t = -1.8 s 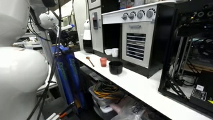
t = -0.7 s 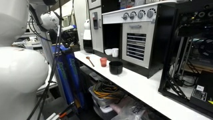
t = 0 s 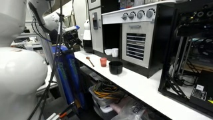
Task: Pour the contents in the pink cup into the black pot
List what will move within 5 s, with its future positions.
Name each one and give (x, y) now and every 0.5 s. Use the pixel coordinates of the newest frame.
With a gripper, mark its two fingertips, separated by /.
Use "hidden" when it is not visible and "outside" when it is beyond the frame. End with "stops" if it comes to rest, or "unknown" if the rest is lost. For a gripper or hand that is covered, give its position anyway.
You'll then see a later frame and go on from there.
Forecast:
gripper: (82, 47)/(76, 51) (83, 47)/(77, 51) (87, 49)/(81, 53) (91, 51)/(86, 55) (92, 52)/(86, 56) (92, 52)/(86, 56) (95, 52)/(90, 56) (99, 54)/(97, 58) (98, 56)/(96, 60) (97, 60)/(97, 63) (99, 61)/(99, 63)

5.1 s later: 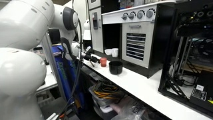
gripper: (99, 61)/(100, 62) (101, 60)/(101, 62) (103, 60)/(102, 62) (103, 60)/(102, 62) (103, 59)/(102, 61) stops

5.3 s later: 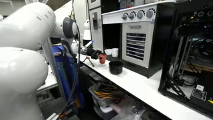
pink cup: (103, 59) (102, 55) (102, 54) (104, 54) (106, 55) (109, 56) (110, 56) (110, 56) (110, 56) stops
gripper: (104, 55)/(102, 58) (104, 51)/(101, 55) (105, 51)/(101, 54) (108, 51)/(103, 55) (110, 52)/(105, 56) (113, 54)/(108, 58) (114, 54)/(109, 59) (113, 54)/(108, 59) (114, 55)/(109, 59) stops

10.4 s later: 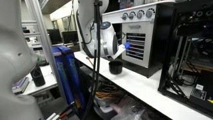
pink cup: (112, 56) (112, 56) (110, 55) (107, 53) (103, 47) (102, 45) (103, 47) (103, 51) (103, 54) (103, 57) (102, 60)
gripper: (117, 52)/(111, 57) (117, 53)/(111, 58) (116, 53)/(111, 58) (111, 51)/(106, 56) (106, 44)/(101, 49) (106, 41)/(102, 46) (107, 44)/(104, 49) (107, 47)/(104, 52) (106, 51)/(104, 54) (105, 54)/(103, 57) (104, 56)/(103, 59)

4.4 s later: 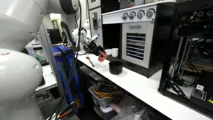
pink cup: (103, 57) (102, 59) (104, 60) (104, 60) (105, 61) stops
gripper: (105, 53)/(103, 56) (104, 56)/(102, 59) (106, 56)/(104, 59) (106, 56)/(104, 59) (106, 57)/(105, 60) (107, 58)/(105, 61) (107, 58)/(106, 61) (106, 57)/(105, 61) (104, 54)/(102, 58) (99, 50)/(95, 54) (97, 46)/(91, 50)

